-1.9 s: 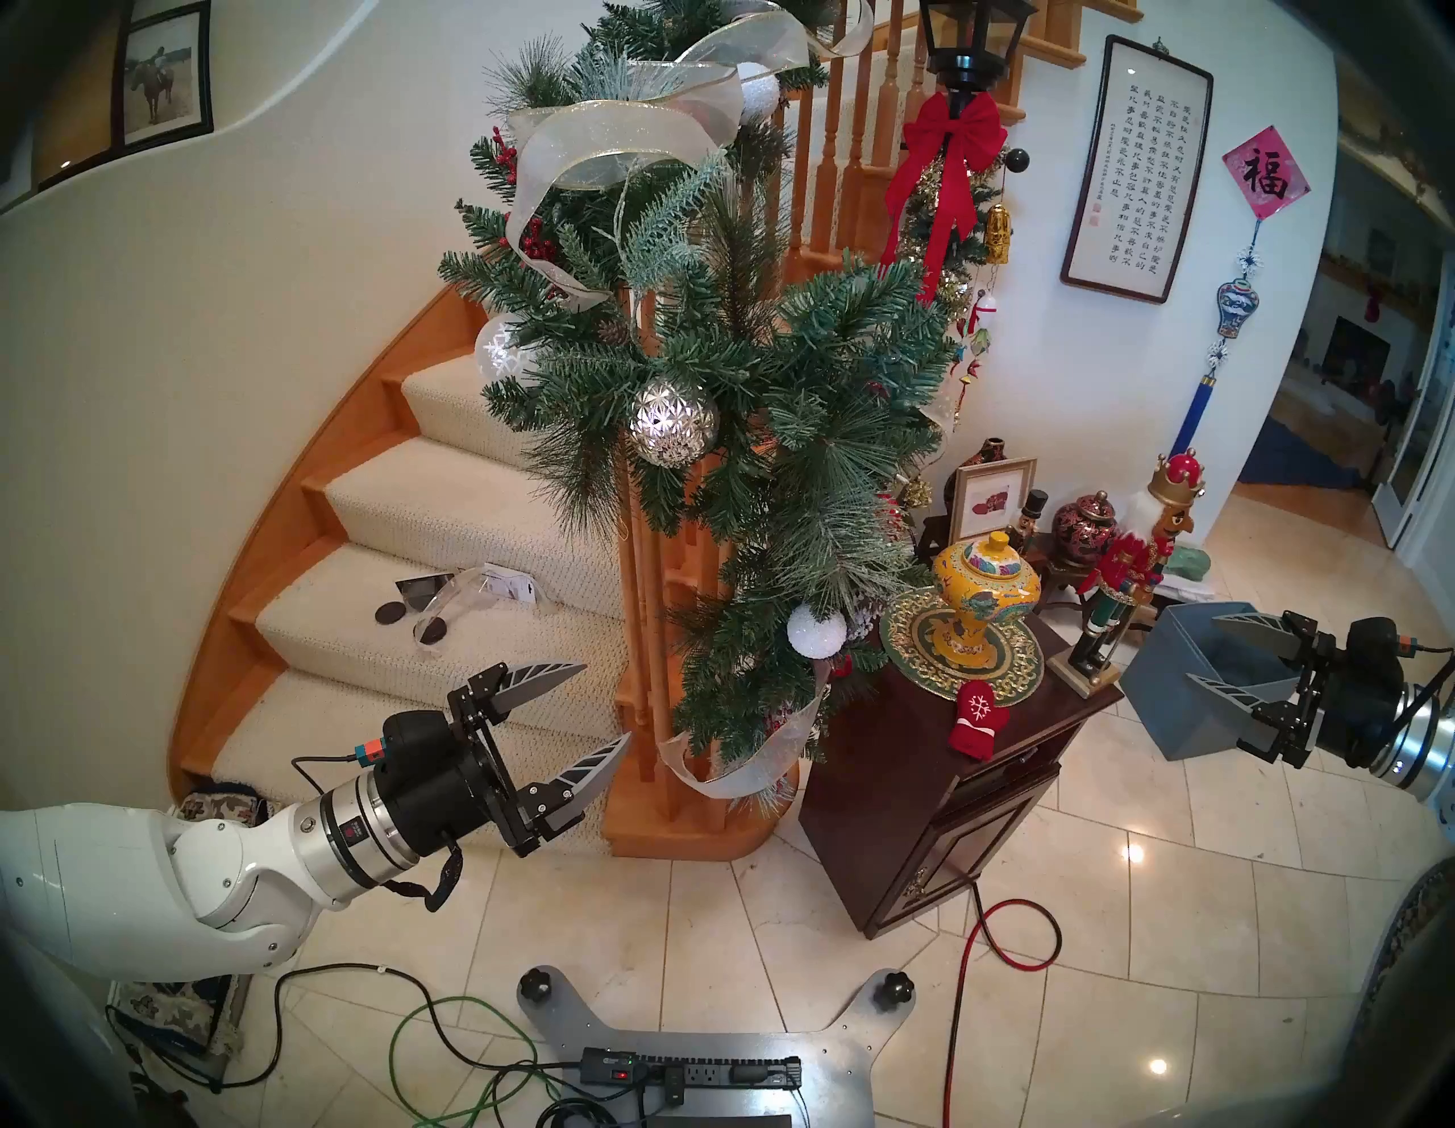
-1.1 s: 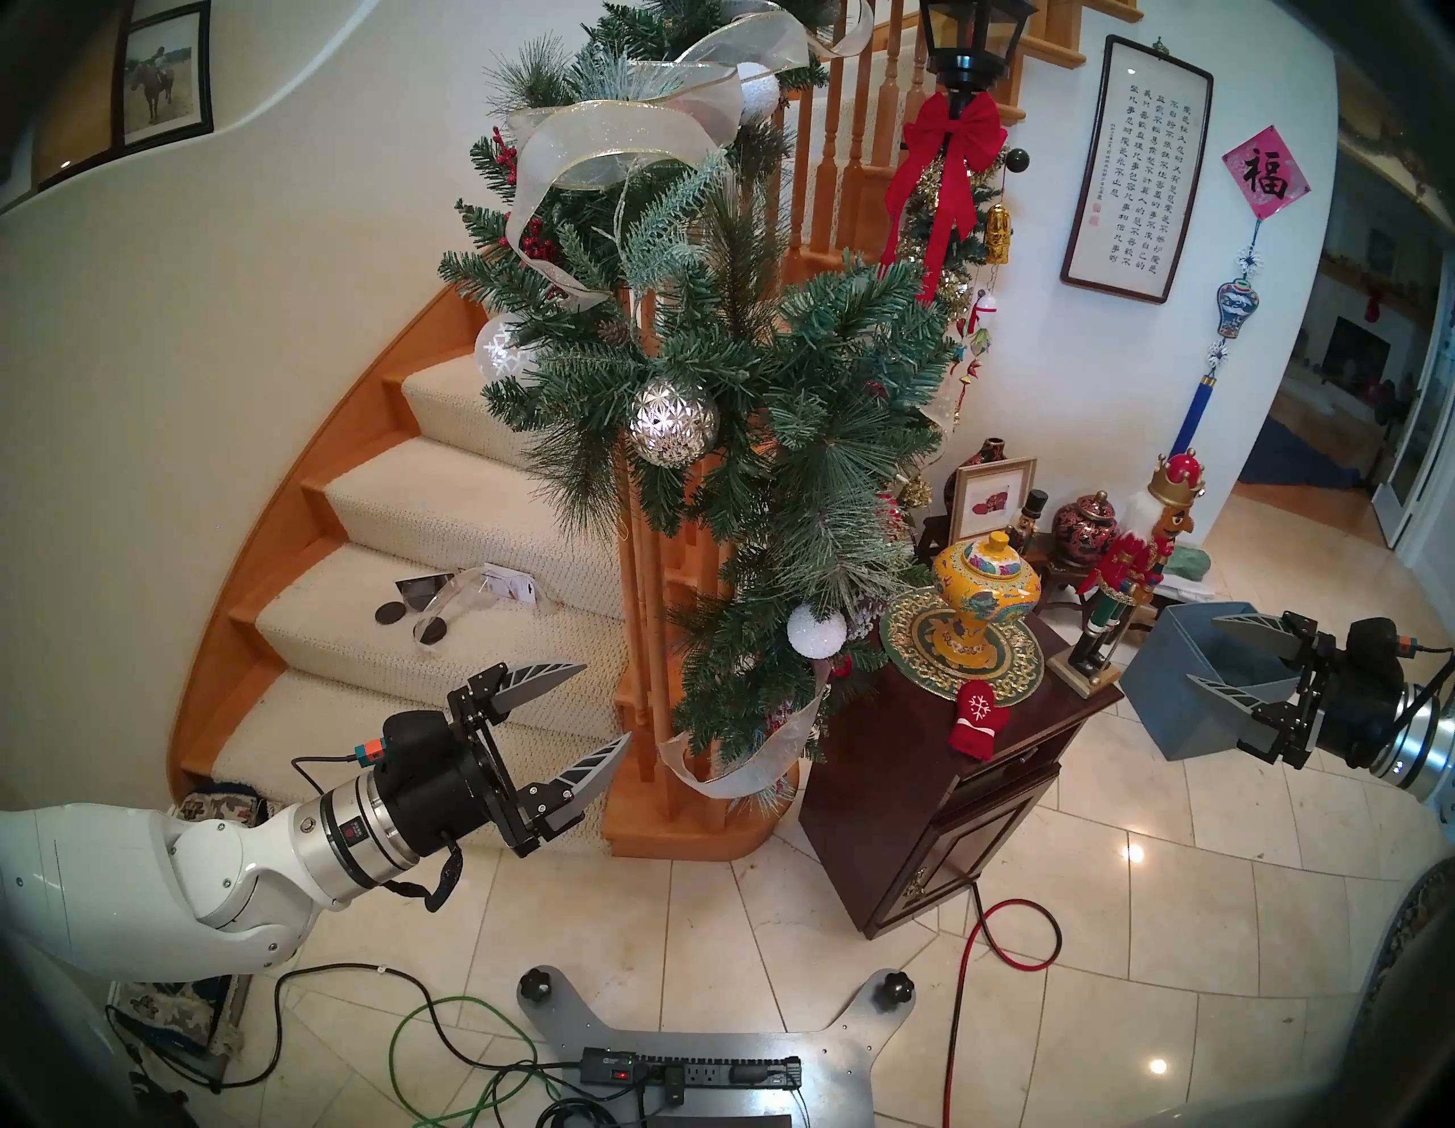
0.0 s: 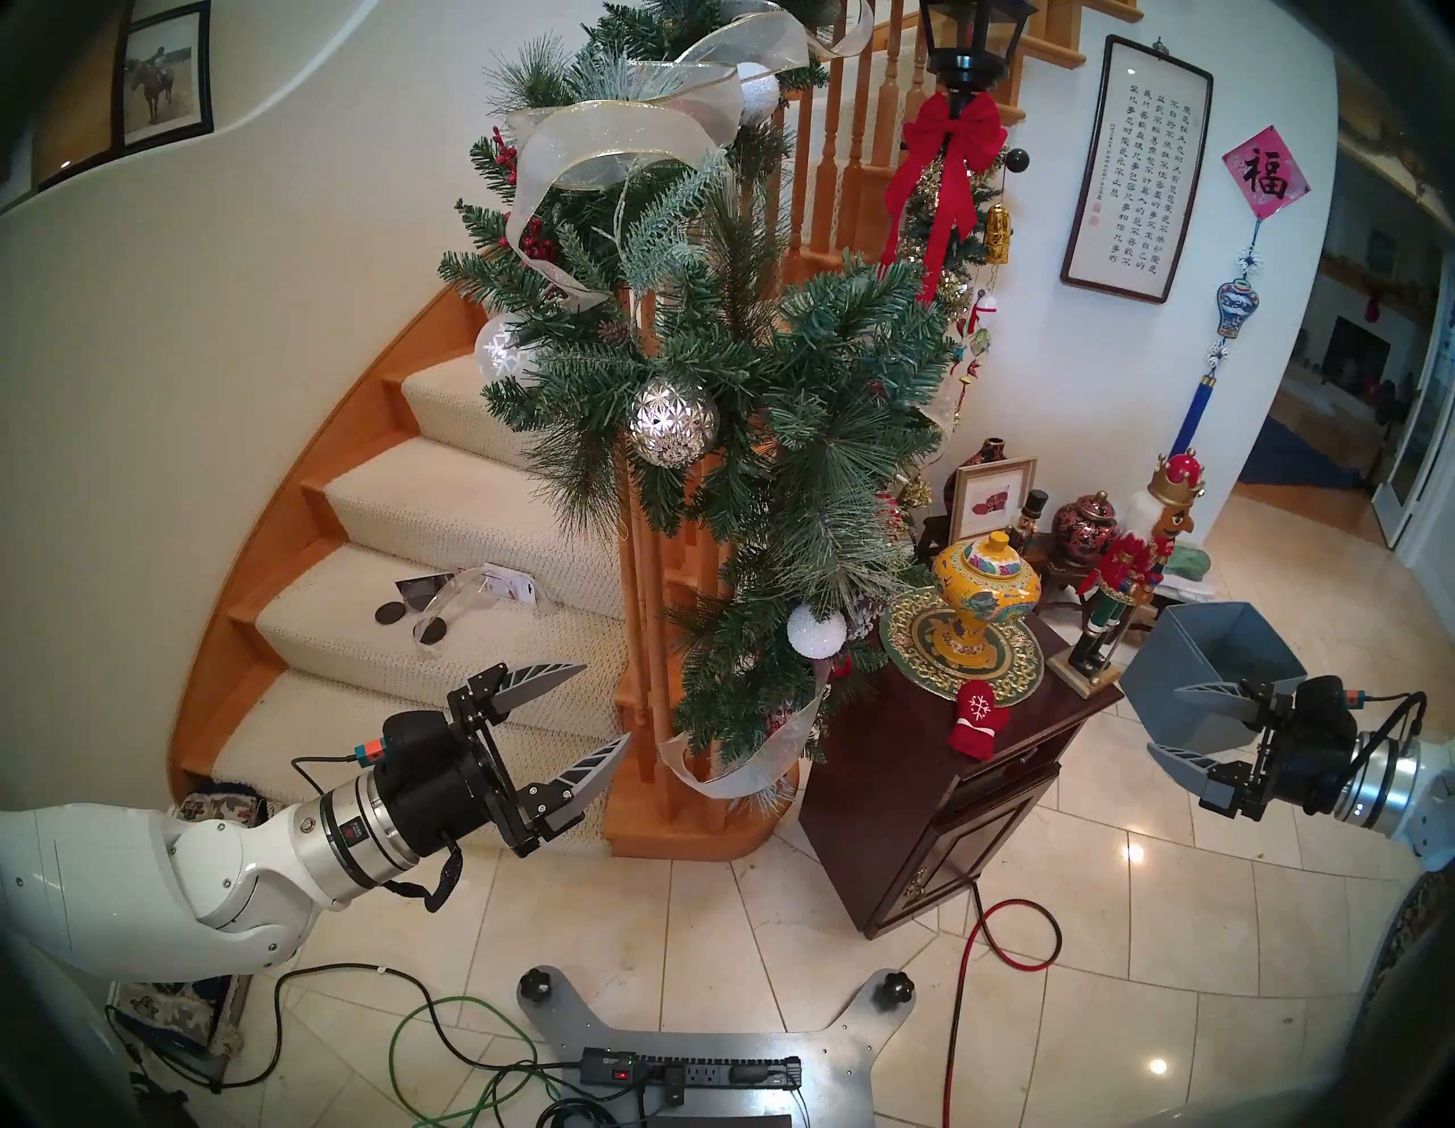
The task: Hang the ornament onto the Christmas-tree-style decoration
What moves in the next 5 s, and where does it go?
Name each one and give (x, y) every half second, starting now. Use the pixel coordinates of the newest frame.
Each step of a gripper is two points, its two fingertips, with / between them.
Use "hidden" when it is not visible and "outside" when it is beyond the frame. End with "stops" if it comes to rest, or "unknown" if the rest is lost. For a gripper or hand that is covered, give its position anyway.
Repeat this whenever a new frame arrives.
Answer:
robot's right gripper: (1218, 709)/(1198, 761) (1189, 724)/(1166, 773) (1159, 741)/(1136, 786) (1140, 754)/(1116, 798) (1127, 767)/(1104, 811) (1107, 779)/(1084, 827) (1088, 795)/(1065, 856) (1084, 806)/(1061, 875) (1080, 798)/(1057, 867) (1070, 798)/(1050, 870) (1057, 791)/(1038, 864)

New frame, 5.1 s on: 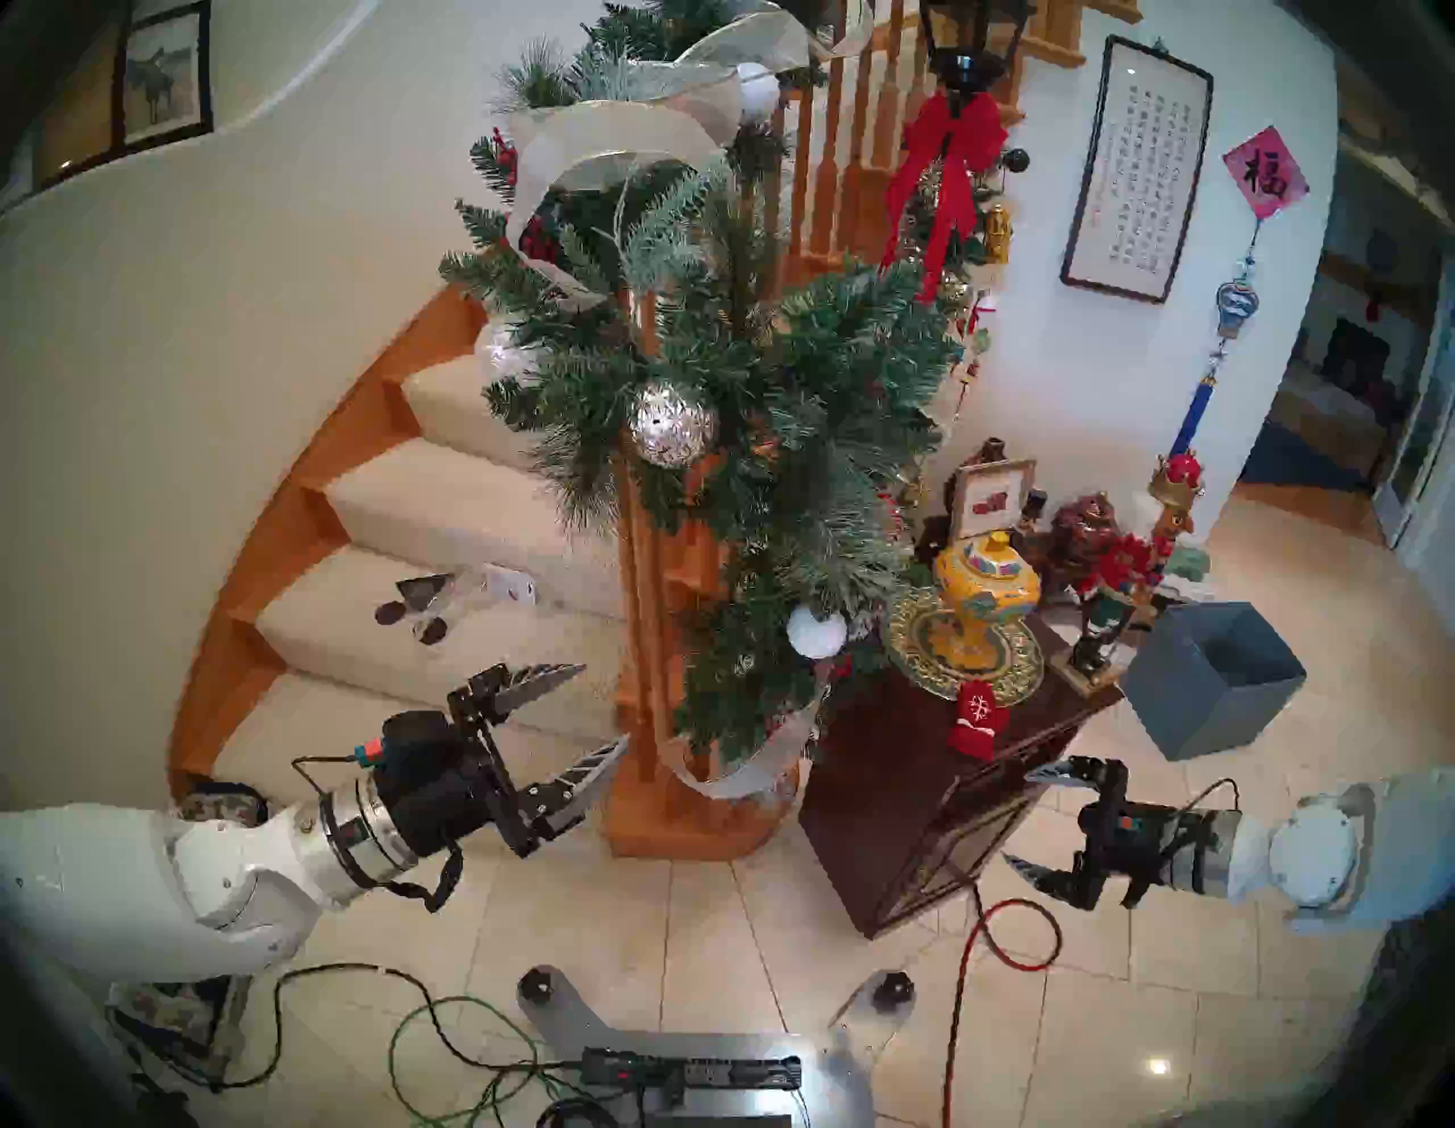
robot's right gripper: (1056, 788)/(1037, 861) (1055, 764)/(1033, 836) (1052, 760)/(1031, 832) (1055, 752)/(1034, 823) (1056, 750)/(1035, 820) (1056, 752)/(1035, 821) (1048, 749)/(1028, 819) (1041, 750)/(1022, 821) (1032, 754)/(1017, 825) (1030, 744)/(1020, 815) (1020, 737)/(1014, 807)

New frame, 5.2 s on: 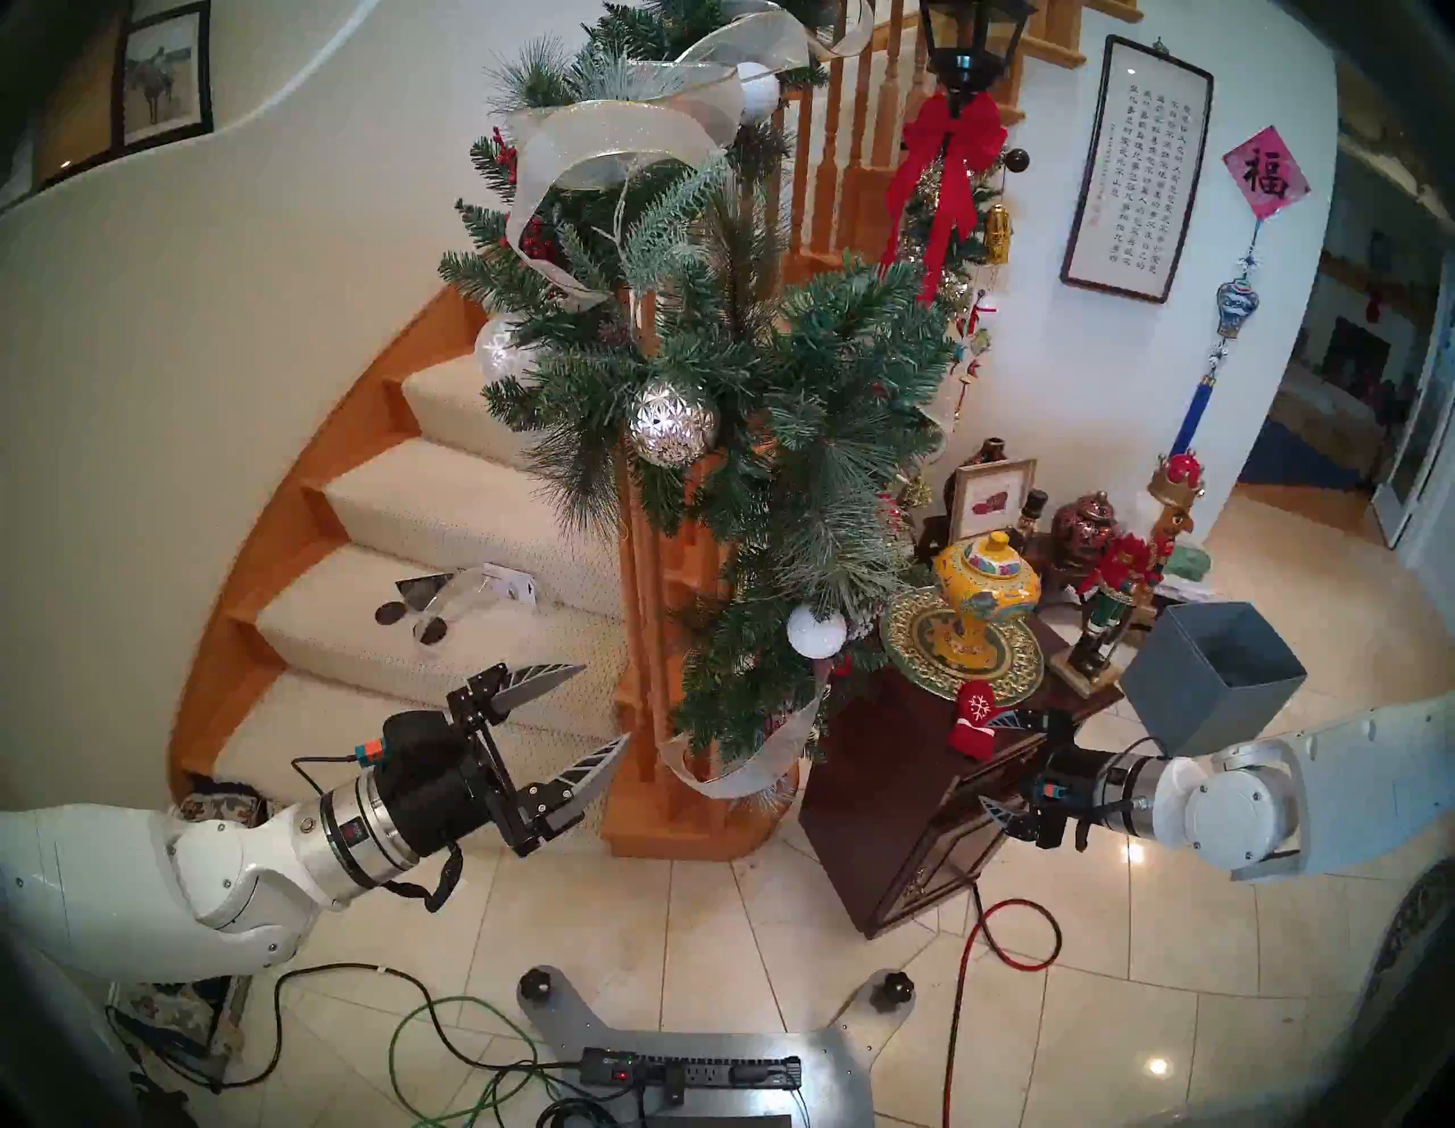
robot's right gripper: (1012, 734)/(1006, 803) (994, 752)/(992, 775) (991, 748)/(991, 749) (976, 754)/(975, 756) (979, 764)/(979, 765) (990, 725)/(989, 727) (1008, 728)/(1007, 730) (1015, 720)/(1014, 721) (1013, 709)/(1012, 711) stops

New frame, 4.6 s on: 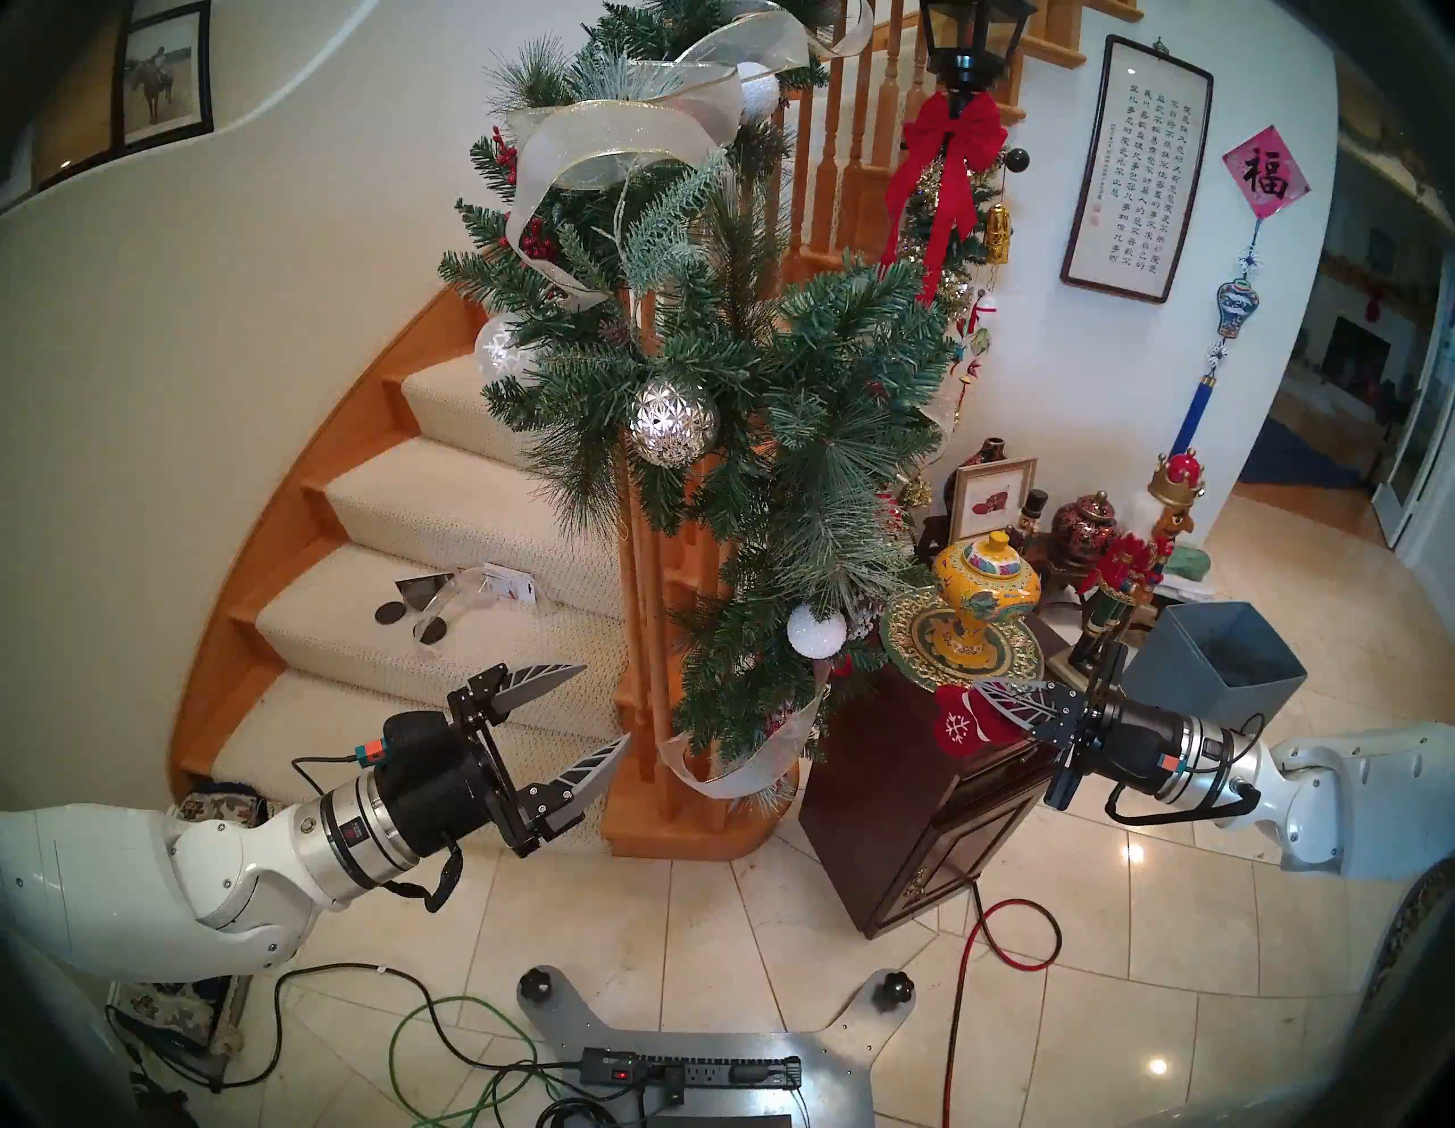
red mitten ornament: (978, 719) (980, 730) (984, 746) (973, 752) (963, 760) (958, 773) (961, 797) (966, 823) (996, 839) (1022, 843) (1030, 833)
robot's left gripper: (539, 686)/(580, 758) (539, 687)/(580, 758) (551, 685)/(589, 762) (613, 687)/(646, 773) (704, 736)/(730, 830) (738, 759)/(762, 844) (777, 751)/(801, 831) (843, 766)/(866, 849) (872, 818)/(890, 902) (861, 809)/(875, 891) (854, 800)/(865, 885)
robot's right gripper: (1020, 698)/(1019, 700) (1021, 712)/(1021, 714) (1022, 727)/(1022, 729) (1013, 731)/(1012, 733) (1002, 736)/(1002, 738) (998, 744)/(998, 747) (999, 766)/(999, 768) (1014, 792)/(1014, 794) (1047, 809)/(1047, 812) (1085, 807)/(1085, 810) (1092, 792)/(1092, 795)

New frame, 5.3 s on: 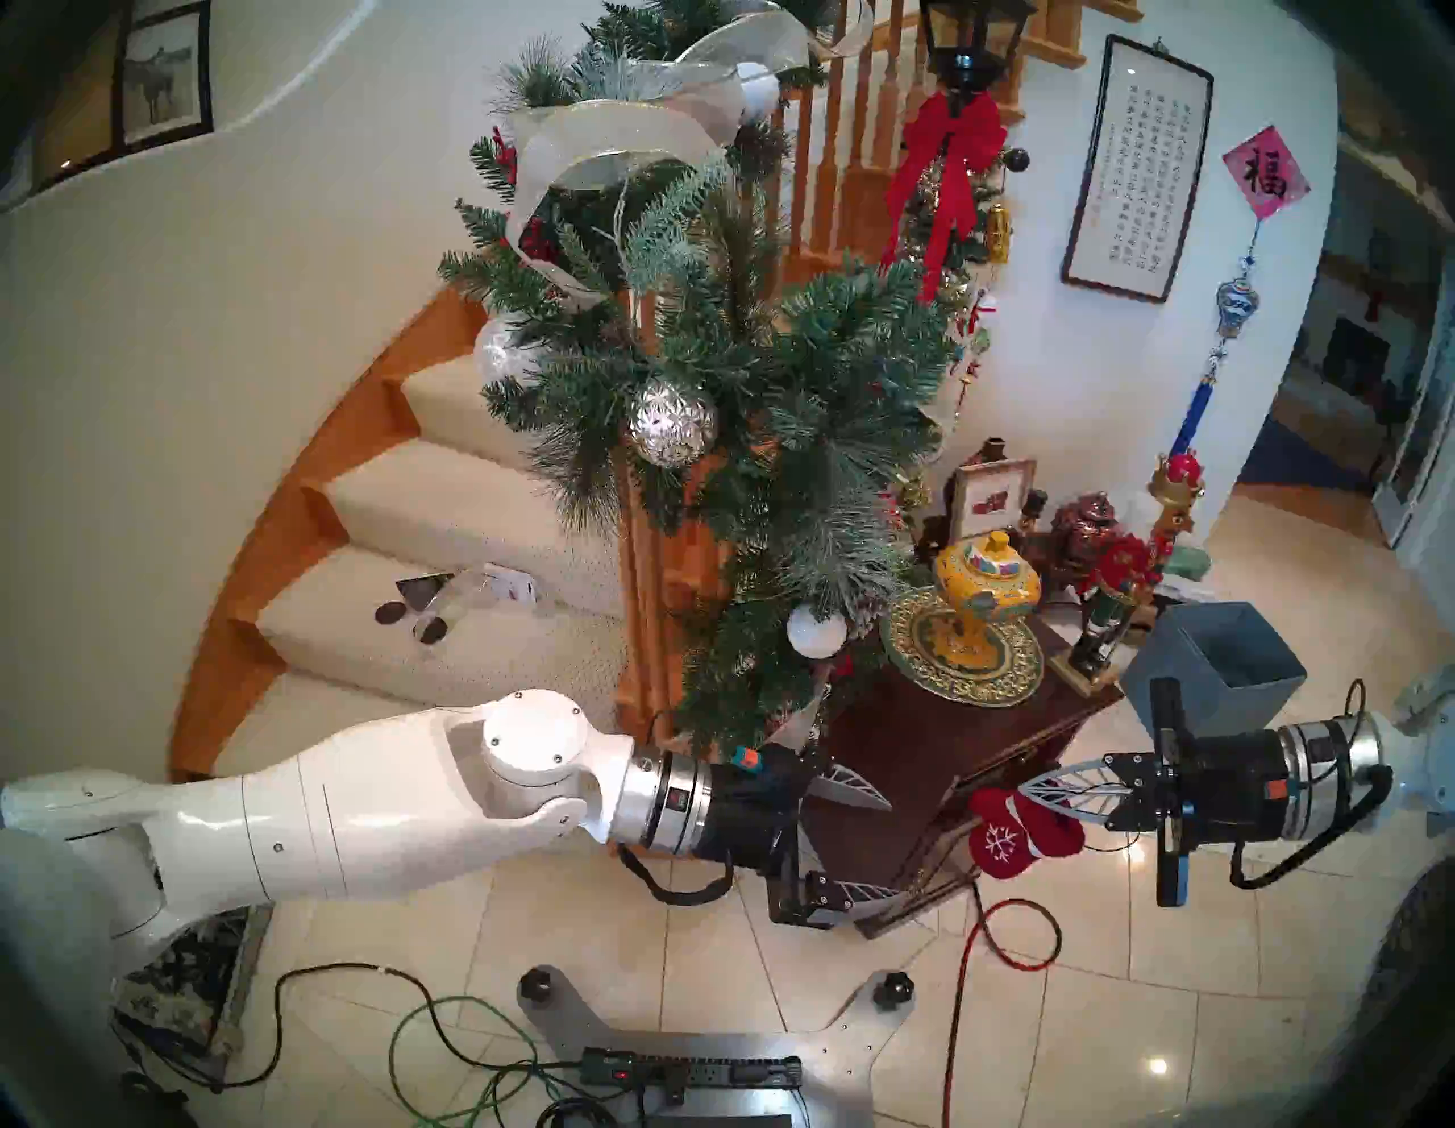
red mitten ornament: (1023, 830) (1005, 827) (986, 823) (974, 824) (976, 840) (984, 841) (990, 812) (989, 796) (986, 800) (986, 810) (988, 823)
robot's left gripper: (846, 795)/(855, 880) (835, 791)/(843, 876) (834, 789)/(841, 872) (855, 790)/(860, 876) (861, 789)/(867, 874) (883, 808)/(890, 895) (892, 828)/(894, 920) (868, 795)/(876, 877) (865, 785)/(872, 867) (876, 785)/(883, 870) (892, 790)/(897, 877)
robot's right gripper: (1081, 789)/(1081, 792) (1057, 789)/(1057, 792) (1037, 771)/(1037, 774) (1031, 767)/(1031, 770) (1032, 778)/(1033, 781) (1054, 786)/(1055, 789) (1058, 732)/(1059, 735) (1055, 723)/(1056, 726) (1055, 723)/(1056, 726) (1049, 731)/(1049, 735) (1056, 750)/(1056, 753)

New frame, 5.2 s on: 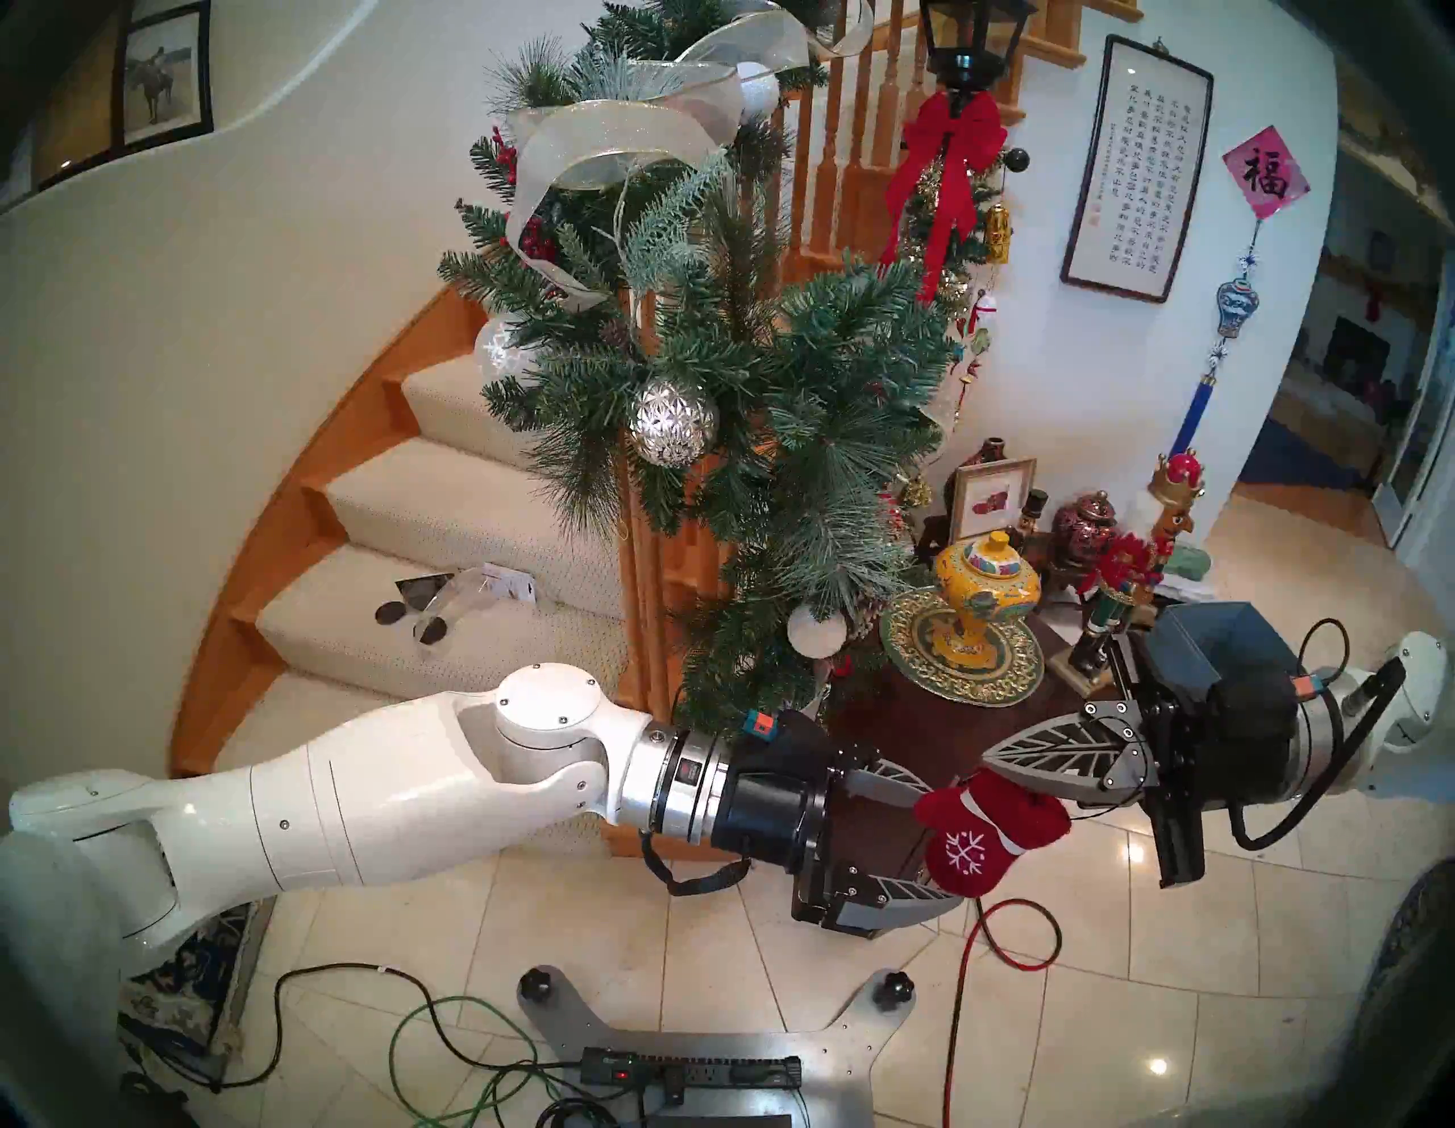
red mitten ornament: (989, 828) (987, 826) (981, 820) (973, 810) (966, 819) (944, 822) (915, 829) (885, 834) (858, 827) (834, 794) (821, 746)
robot's left gripper: (895, 793)/(900, 880) (911, 814)/(914, 904) (921, 806)/(924, 898) (917, 835)/(918, 852) (911, 829)/(911, 835) (894, 844)/(894, 849) (853, 855)/(853, 860) (835, 869)/(835, 873) (804, 855)/(803, 860) (796, 837)/(796, 841) (778, 779)/(778, 784)
robot's right gripper: (1057, 754)/(1058, 757) (1056, 747)/(1057, 750) (1055, 746)/(1056, 750) (1055, 740)/(1055, 744) (1045, 693)/(1063, 784) (1055, 681)/(1080, 810) (1056, 686)/(1082, 817) (1063, 689)/(1086, 818) (1076, 685)/(1095, 811) (1084, 683)/(1102, 807) (1123, 680)/(1129, 784)

